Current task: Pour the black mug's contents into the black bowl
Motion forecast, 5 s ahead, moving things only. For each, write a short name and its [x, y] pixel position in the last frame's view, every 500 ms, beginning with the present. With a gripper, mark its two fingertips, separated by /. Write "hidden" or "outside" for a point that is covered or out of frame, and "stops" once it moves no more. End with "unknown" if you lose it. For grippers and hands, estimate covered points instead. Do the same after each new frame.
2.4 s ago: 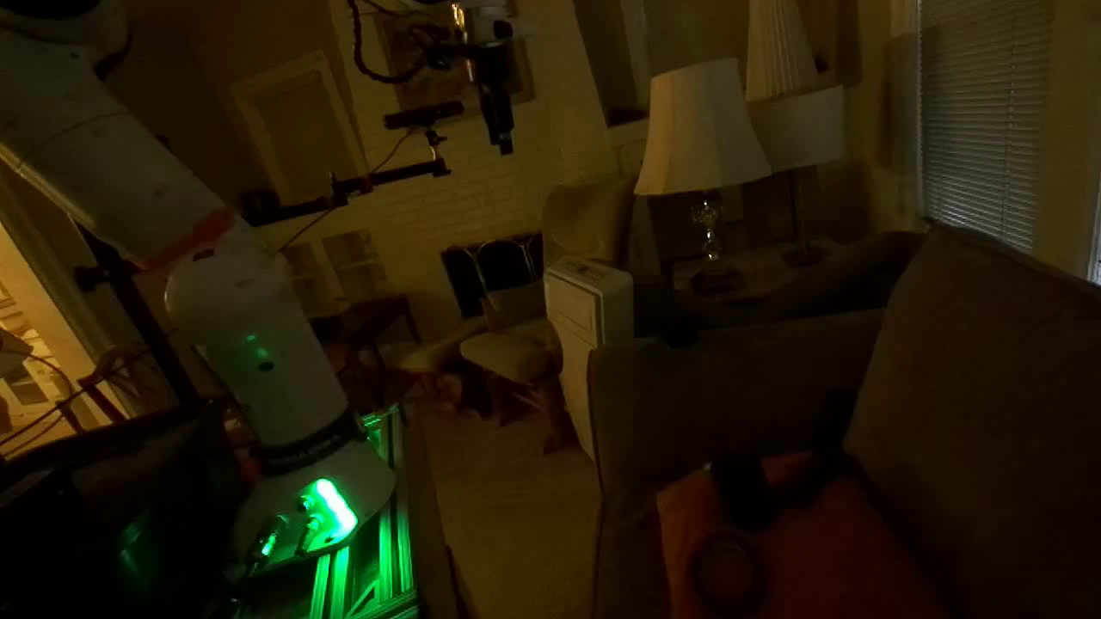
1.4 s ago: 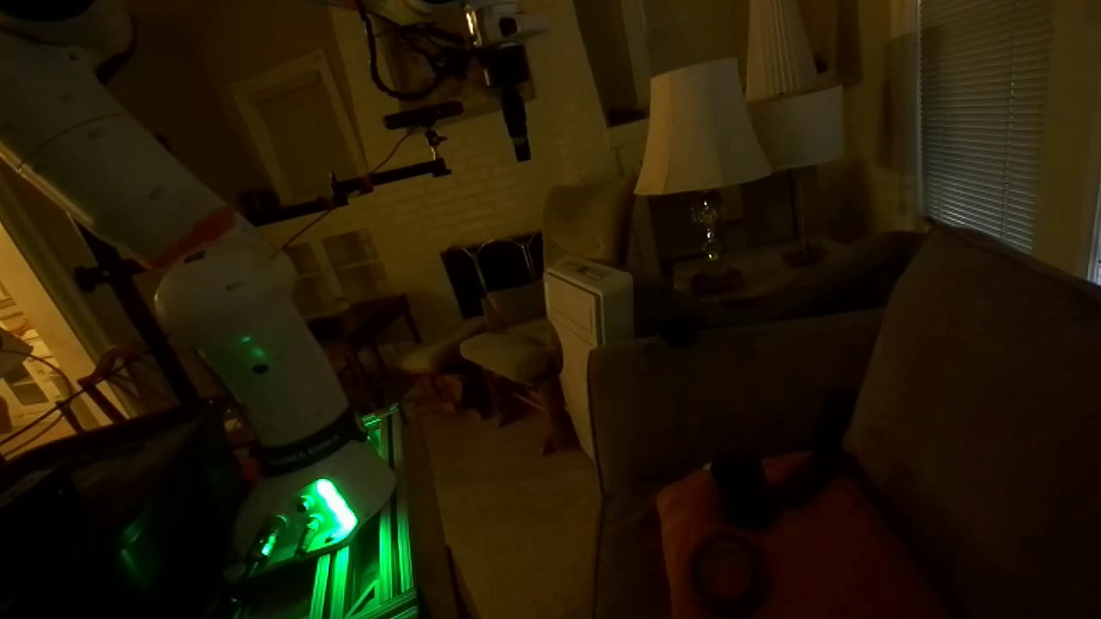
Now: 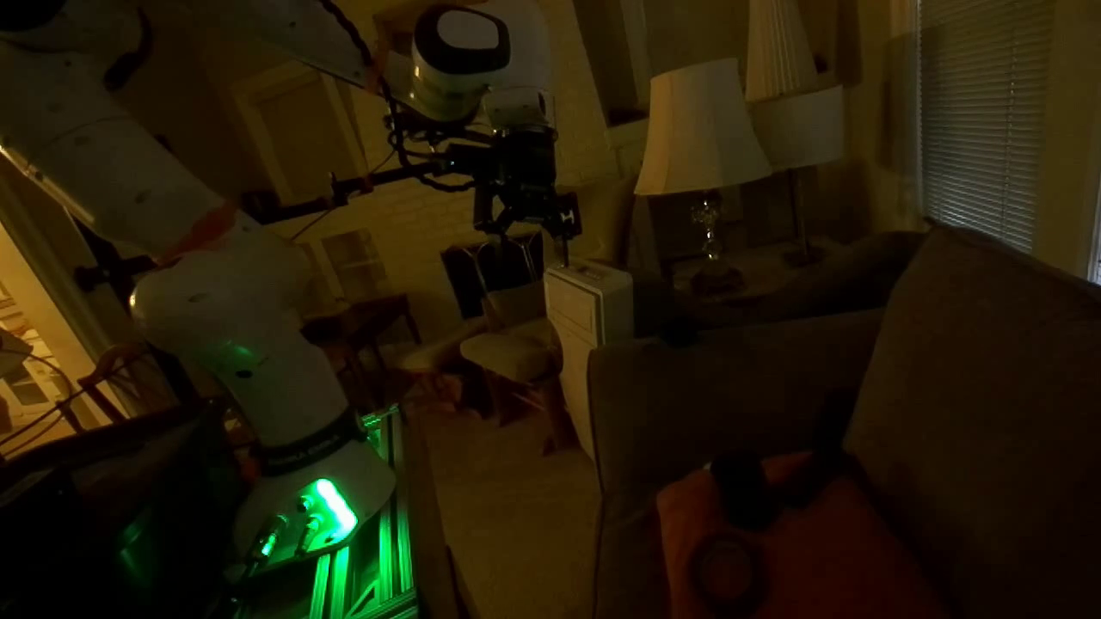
gripper: [506, 266]/[561, 268] [503, 289]/[564, 290] [526, 355]/[589, 356] [579, 403]/[639, 400] [606, 409]/[665, 401] [597, 415]/[660, 409] [609, 406]/[666, 391] [611, 443]/[668, 419] [632, 462]/[691, 440] [640, 472]/[699, 453] [667, 474]/[722, 452]

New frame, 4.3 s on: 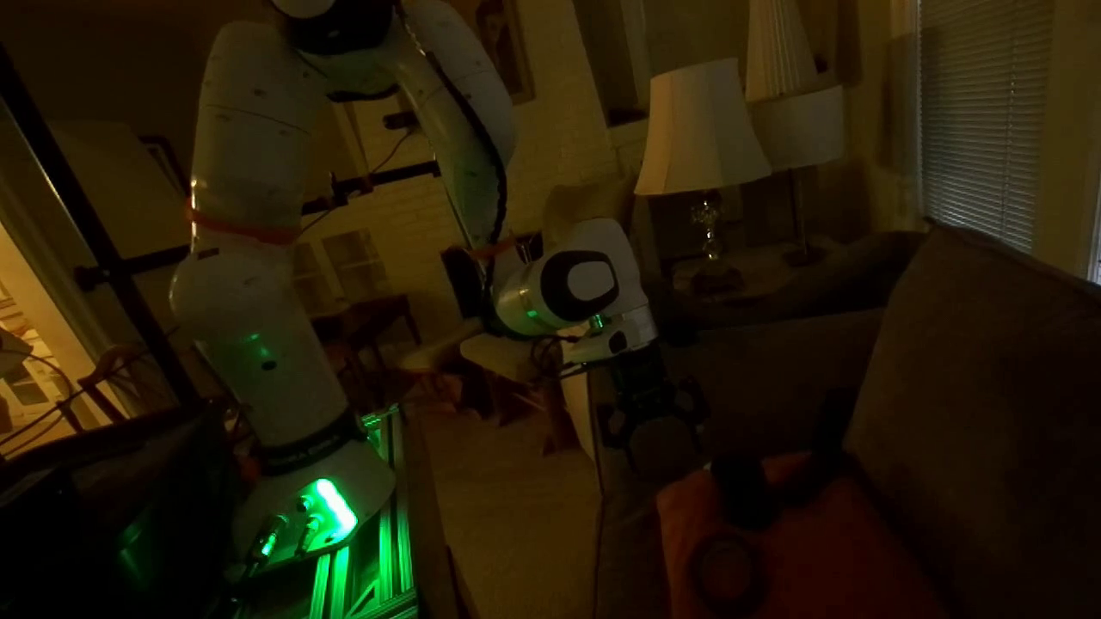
gripper: [637, 469]/[696, 450] [648, 469]/[705, 449] [690, 486]/[742, 463] [723, 504]/[773, 480] [741, 503]/[790, 478] [731, 492]/[780, 468] [711, 500]/[764, 482] [698, 501]/[750, 485] [706, 503]/[759, 486] stops

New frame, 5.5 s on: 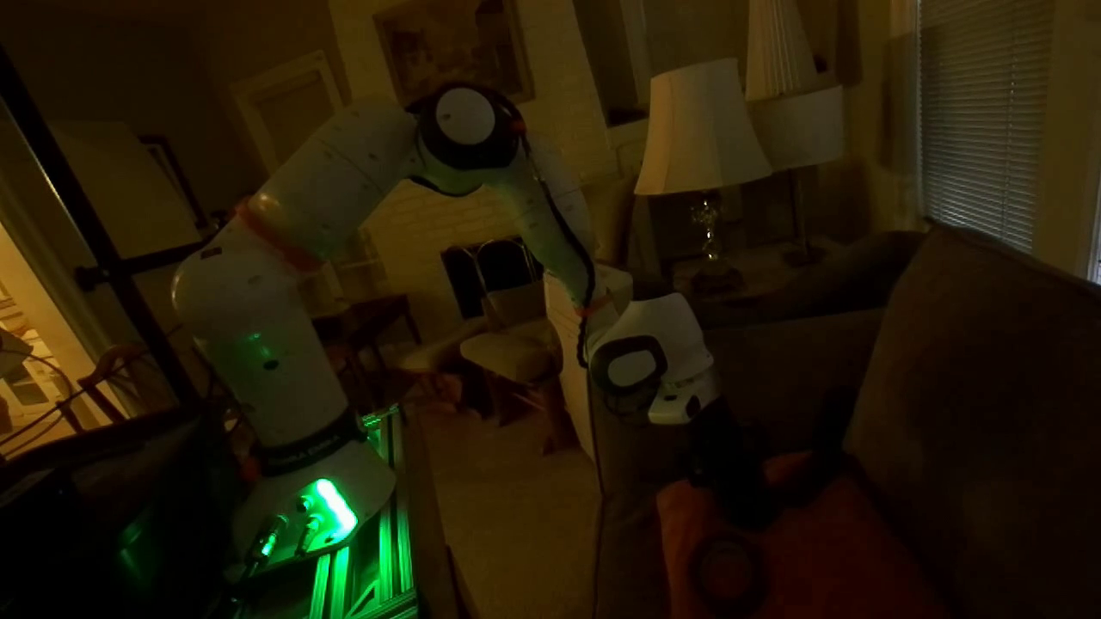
black mug: [743, 492] [743, 493] [750, 486] [757, 478] [767, 452] [781, 408] [792, 363] [792, 345] [781, 347] [755, 340] [743, 330]
gripper: [720, 500]/[759, 484] [736, 496]/[750, 490] [739, 495]/[749, 490] [749, 481]/[759, 476] [760, 451]/[771, 447] [772, 408]/[783, 403] [787, 358]/[797, 352] [784, 343]/[794, 337] [782, 348]/[792, 342] [749, 335]/[757, 329] [732, 322]/[737, 315]

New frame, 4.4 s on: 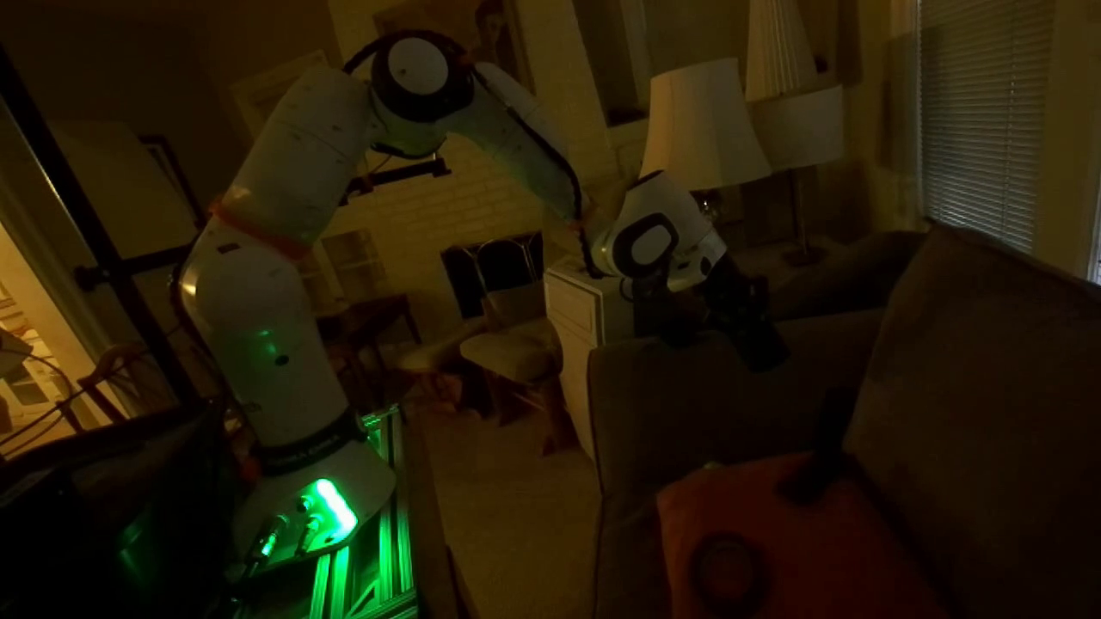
black mug: [757, 342] [745, 332] [734, 322] [725, 314] [723, 310] [717, 306] [700, 296] [692, 286] stops
gripper: [757, 339]/[765, 333] [733, 325]/[739, 318] [734, 305]/[737, 299] [730, 298]/[732, 292] [727, 292]/[728, 287] [726, 294]/[726, 289] [704, 272]/[703, 269] [700, 255]/[698, 253] [692, 264]/[690, 263] stops

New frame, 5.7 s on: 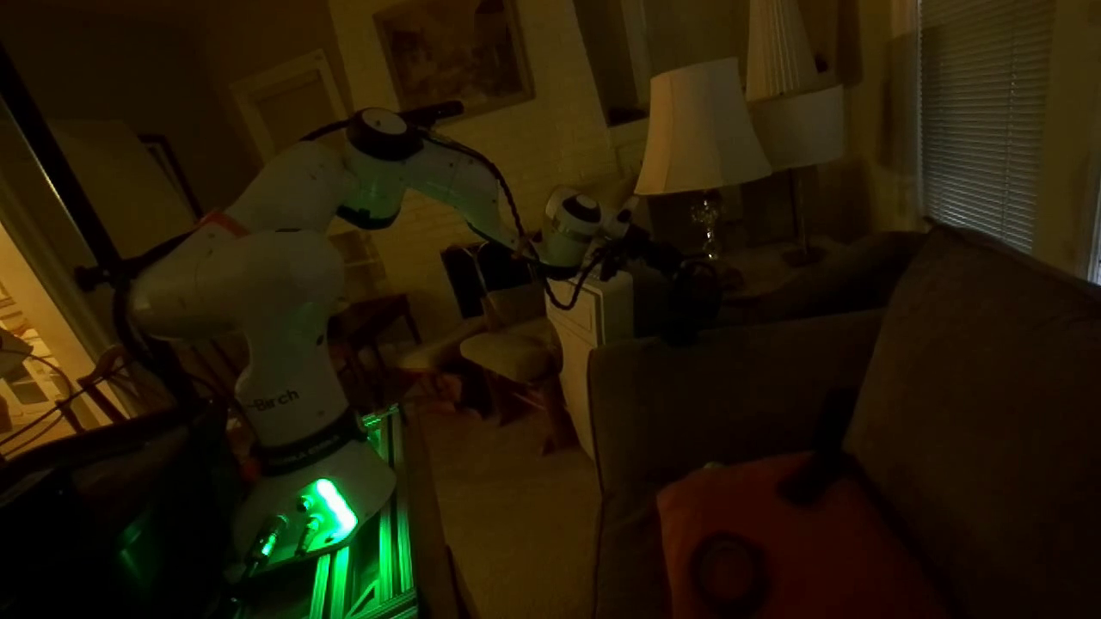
black mug: [697, 287] [698, 282] [694, 276] [690, 274] [687, 274] [686, 276] [685, 280] [687, 275] [689, 270] stops
gripper: [693, 271]/[690, 273] [694, 263]/[692, 265] [688, 254]/[686, 256] [679, 248]/[677, 250] [681, 248]/[679, 250] [680, 253]/[678, 254] [680, 261]/[678, 262] [683, 259]/[681, 261] [680, 246]/[679, 249] stops

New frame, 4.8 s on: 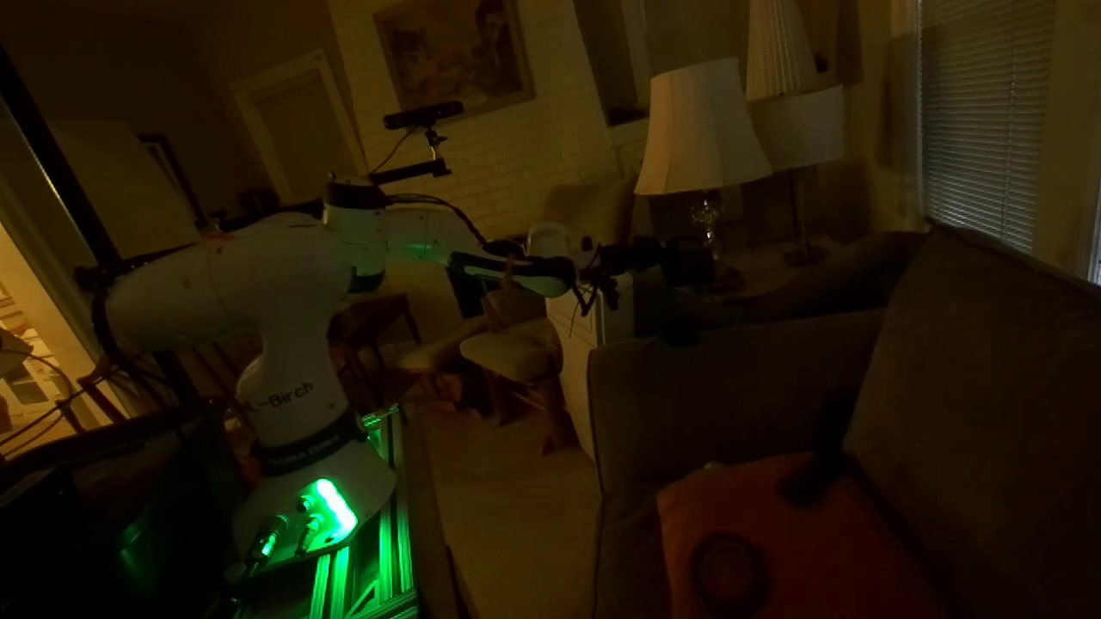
black mug: [688, 263] [688, 258] [687, 248] [684, 242] [681, 240] [685, 250] [693, 278] [693, 310] [689, 338] [684, 370] [685, 392]
gripper: [675, 243]/[675, 247] [674, 237]/[674, 241] [669, 227]/[670, 231] [671, 223]/[672, 227] [660, 222]/[662, 227] [666, 228]/[668, 232] [687, 250]/[688, 253] [697, 277]/[698, 279] [694, 315]/[696, 315] [691, 350]/[695, 347] [690, 385]/[697, 379]

